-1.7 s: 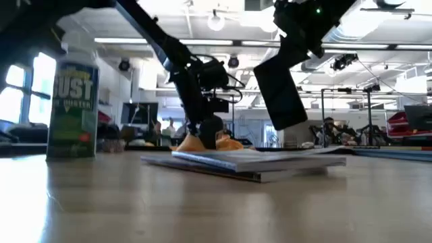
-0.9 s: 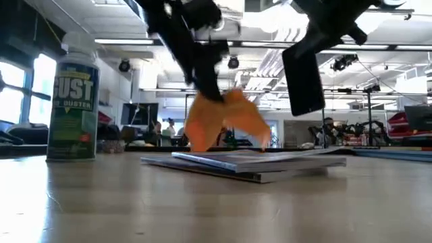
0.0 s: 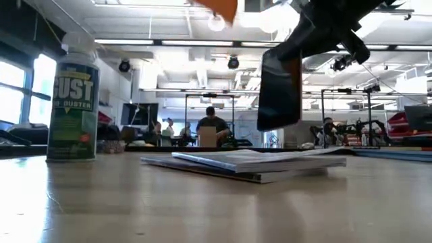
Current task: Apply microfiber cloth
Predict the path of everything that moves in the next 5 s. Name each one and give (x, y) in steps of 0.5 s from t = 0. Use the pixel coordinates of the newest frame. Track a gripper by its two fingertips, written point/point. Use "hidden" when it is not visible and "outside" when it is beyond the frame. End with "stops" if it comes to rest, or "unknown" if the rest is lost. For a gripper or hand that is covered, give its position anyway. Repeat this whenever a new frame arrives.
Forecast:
orange microfiber cloth: (216, 3) (127, 35) (49, 69) (55, 110) (71, 127) (88, 129) (112, 100) (146, 46) (173, 41) (191, 37) (196, 28)
smartphone with pink case: (280, 87) (273, 85) (267, 84) (267, 84) (267, 84) (266, 83) (254, 76) (221, 64) (202, 46) (195, 44) (197, 49)
green dust spray can: (74, 99) (74, 99) (74, 99) (76, 101) (86, 105) (93, 107) stops
left gripper: outside outside outside (39, 97)/(43, 91) (63, 113)/(67, 108) (84, 119)/(87, 115) (94, 71)/(97, 67) outside (170, 5)/(171, 1) (173, 6)/(175, 1) (179, 6)/(181, 1)
right gripper: (277, 60)/(282, 57) (270, 57)/(275, 55) (264, 55)/(269, 52) (264, 55)/(269, 52) (264, 55)/(269, 52) (264, 55)/(269, 52) (256, 50)/(261, 47) (229, 39)/(234, 37) (213, 22)/(218, 22) (206, 18)/(210, 19) (205, 20)/(210, 22)

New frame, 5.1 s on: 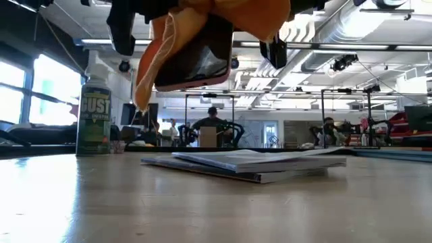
orange microfiber cloth: (197, 26) (169, 9) (164, 8) (197, 12) (188, 21) (172, 19) (160, 14) (165, 13) (168, 24) (176, 33) (206, 20)
smartphone with pink case: (197, 50) (189, 20) (192, 32) (201, 51) (191, 36) (188, 31) (188, 28) (184, 22) (184, 21) (184, 20) (188, 29)
left gripper: (181, 6)/(182, 1) outside outside (196, 3)/(197, 0) (182, 8)/(183, 3) outside outside outside outside (172, 11)/(173, 7) (202, 5)/(204, 1)
right gripper: (205, 21)/(210, 23) (201, 0)/(206, 2) (202, 5)/(206, 8) (208, 22)/(213, 24) (201, 9)/(206, 12) (200, 5)/(204, 8) (199, 4)/(204, 6) (196, 0)/(201, 3) (196, 0)/(200, 2) (196, 0)/(200, 2) (199, 4)/(204, 7)

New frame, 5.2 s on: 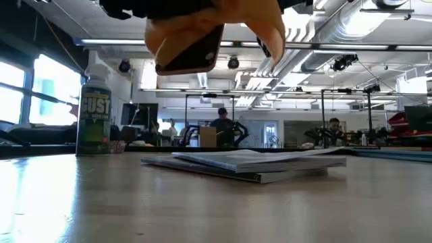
orange microfiber cloth: (213, 20) (221, 55) (236, 42) (230, 33) (223, 23) (211, 20) (199, 18) (191, 15) (199, 4) (182, 73) (196, 24)
smartphone with pink case: (193, 36) hidden hidden hidden (190, 32) (189, 26) (187, 17) (185, 11) (180, 9) hidden hidden
left gripper: (216, 7)/(217, 3) (210, 55)/(209, 49) (234, 32)/(233, 26) (221, 19)/(221, 14) (208, 7)/(208, 2) outside outside outside outside (154, 35)/(154, 30) (177, 2)/(178, 0)

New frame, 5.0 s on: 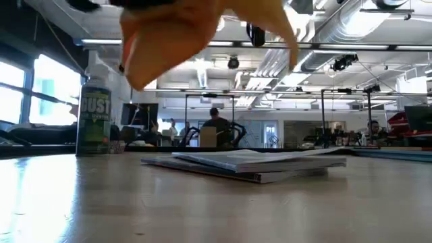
orange microfiber cloth: (196, 24) (198, 45) (189, 91) (165, 35) (159, 49) (149, 100) (158, 72) (170, 49) (181, 34) (187, 43) (144, 80)
smartphone with pink case: hidden hidden hidden (180, 17) (170, 19) (165, 1) (176, 23) (187, 39) (196, 44) (201, 52) (195, 38)
left gripper: (177, 2)/(178, 0) (181, 16)/(181, 12) (161, 68)/(161, 61) (154, 8)/(155, 3) (155, 12)/(156, 7) (138, 70)/(138, 63) (150, 28)/(151, 24) (158, 3)/(159, 0) outside (184, 14)/(184, 8) (145, 36)/(146, 31)
right gripper: outside (196, 3)/(200, 5) outside outside outside outside outside (194, 7)/(198, 9) (200, 11)/(205, 13) (205, 17)/(209, 19) outside

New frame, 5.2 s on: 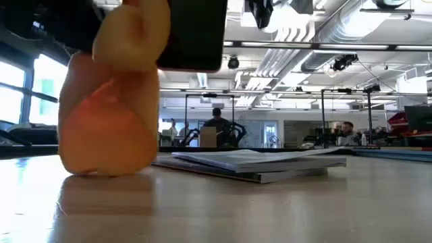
orange microfiber cloth: (113, 98) (131, 111) (149, 146) (149, 145) (149, 145) (149, 145) (149, 145) (149, 148) (149, 154) (149, 147) (191, 74)
smartphone with pink case: (190, 27) (213, 11) (223, 2) (213, 3) (200, 5) (186, 6) (181, 7) (179, 23) (178, 48) (174, 60) hidden
left gripper: (119, 51)/(120, 46) (145, 59)/(146, 54) (187, 64)/(191, 39) (199, 38)/(199, 11) (201, 28)/(196, 0) (201, 23)/(194, 0) (197, 16)/(189, 4) (189, 28)/(185, 19) (182, 50)/(186, 40) (175, 60)/(181, 53) (163, 54)/(166, 49)
right gripper: outside outside outside outside outside (188, 8)/(191, 0) (182, 14)/(186, 0) (174, 56)/(181, 37) (166, 143)/(178, 131) (157, 132)/(166, 128) outside

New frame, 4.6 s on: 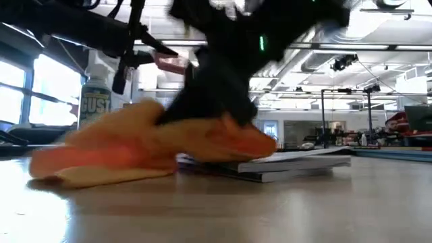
orange microfiber cloth: (149, 144) (201, 57) (202, 54) (195, 32) (195, 41) (194, 38) (210, 19) (216, 18) (208, 8) (193, 12) (190, 9)
smartphone with pink case: (173, 62) hidden (158, 40) (158, 15) (172, 3) (171, 2) hidden hidden hidden hidden hidden
left gripper: (174, 61)/(180, 55) (161, 53)/(162, 47) (166, 48)/(165, 38) (166, 27)/(166, 16) (164, 9)/(164, 1) (164, 9)/(164, 1) (171, 7)/(169, 1) (167, 4)/(166, 0) outside outside outside
right gripper: (155, 125)/(163, 123) outside (169, 14)/(177, 15) outside outside outside outside outside outside outside outside

